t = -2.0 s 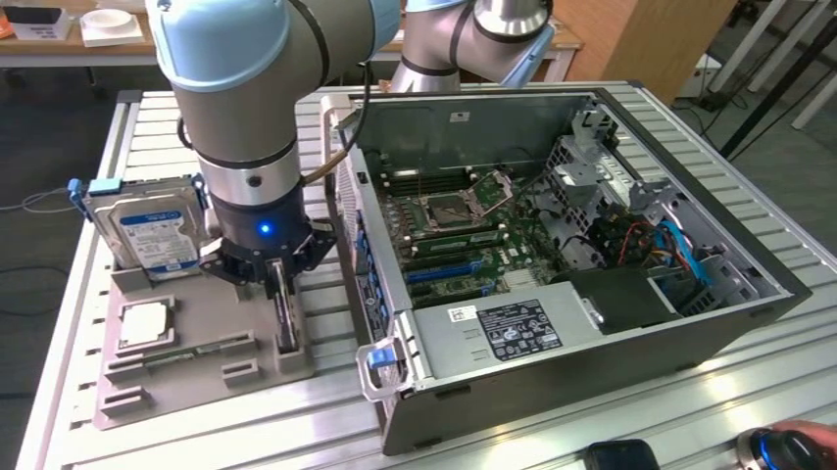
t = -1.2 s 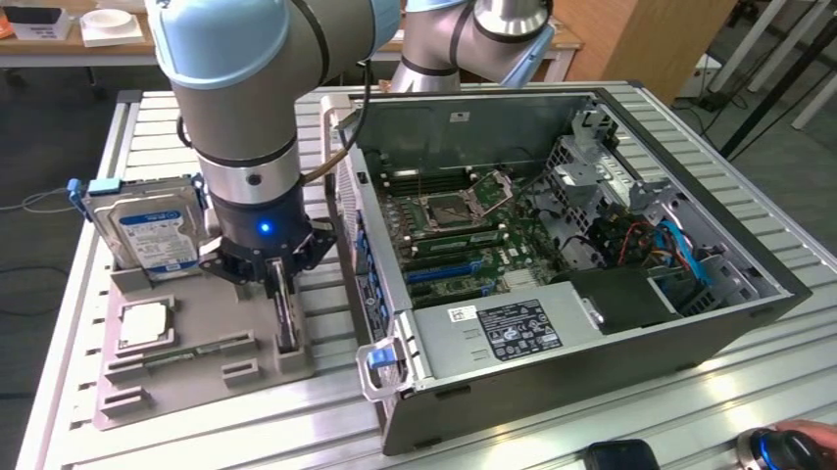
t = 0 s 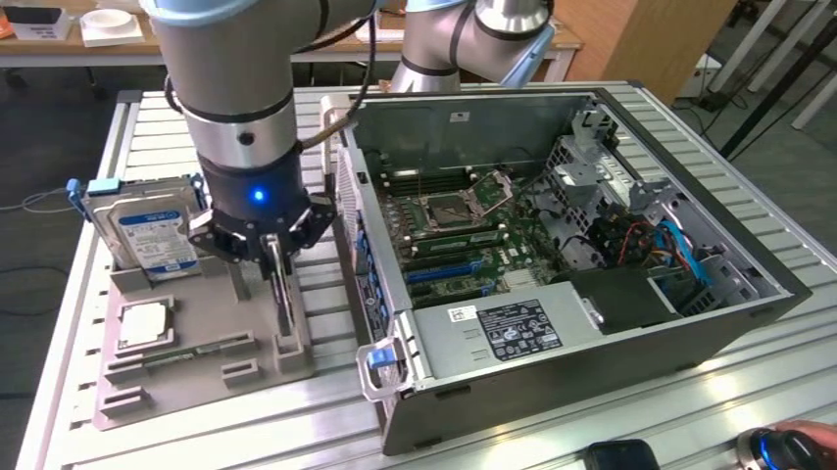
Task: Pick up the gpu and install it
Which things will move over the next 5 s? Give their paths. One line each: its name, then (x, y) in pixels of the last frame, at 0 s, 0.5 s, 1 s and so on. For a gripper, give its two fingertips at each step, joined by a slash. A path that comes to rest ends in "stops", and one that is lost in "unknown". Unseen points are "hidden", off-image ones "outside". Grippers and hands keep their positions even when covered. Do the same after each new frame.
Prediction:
graphics card: (277, 278) (275, 267) (272, 256) (270, 243) (268, 231) (266, 218) (263, 203) (261, 190) (259, 177) (262, 174) (265, 174)
gripper: (286, 273)/(269, 276) (285, 263)/(267, 267) (283, 254)/(265, 257) (281, 242)/(263, 245) (279, 230)/(260, 233) (277, 217)/(257, 220) (275, 204)/(254, 207) (273, 189)/(251, 192) (270, 176)/(248, 179) stops

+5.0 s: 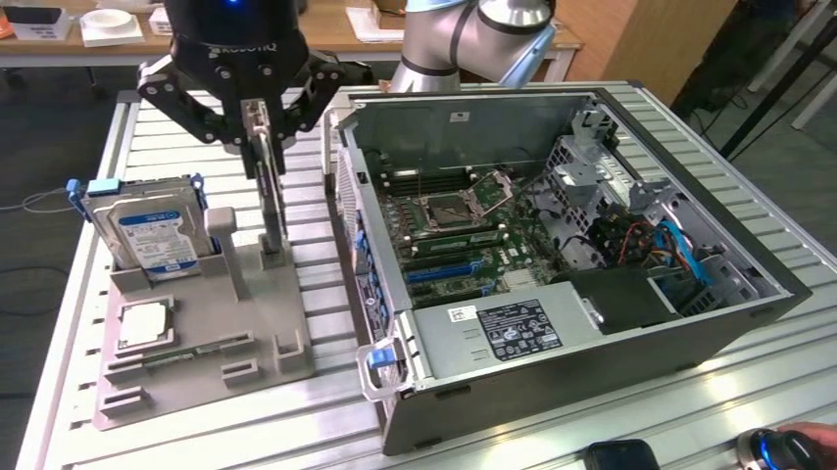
graphics card: (265, 174) (278, 172) (290, 170) (306, 168) (318, 166) (324, 165) (338, 163) (354, 162) (370, 161) (387, 160) (402, 158)
gripper: (277, 175)/(255, 178) (287, 174)/(265, 177) (298, 173)/(277, 176) (313, 171)/(292, 174) (328, 170)/(308, 173) (330, 167)/(309, 170) (341, 166)/(321, 168) (356, 164)/(336, 167) (372, 163)/(352, 166) (386, 162)/(367, 164) (400, 161)/(382, 163)

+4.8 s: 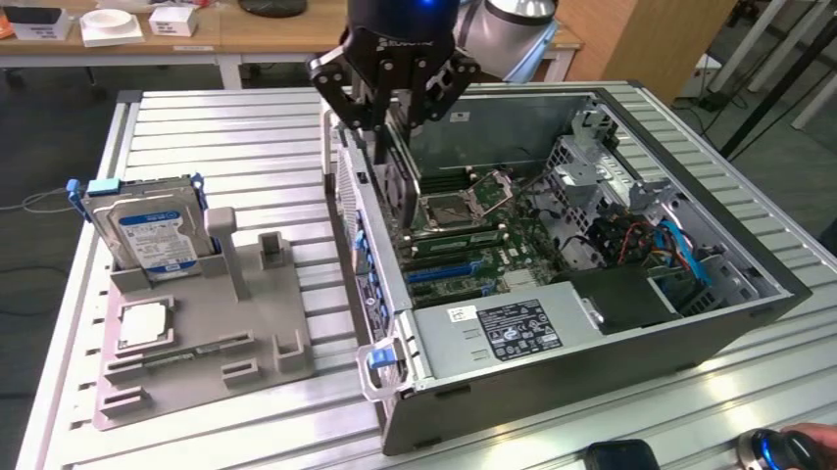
graphics card: (396, 159) (411, 157) (426, 156) (440, 155) (453, 154) (466, 153) (474, 151) (480, 147) (478, 138) stops
gripper: (395, 161)/(376, 163) (409, 160)/(390, 162) (423, 158)/(405, 161) (436, 157)/(418, 160) (449, 156)/(432, 158) (463, 155)/(446, 157) (475, 154)/(458, 156) (478, 151)/(462, 153) (476, 139)/(460, 141) stops

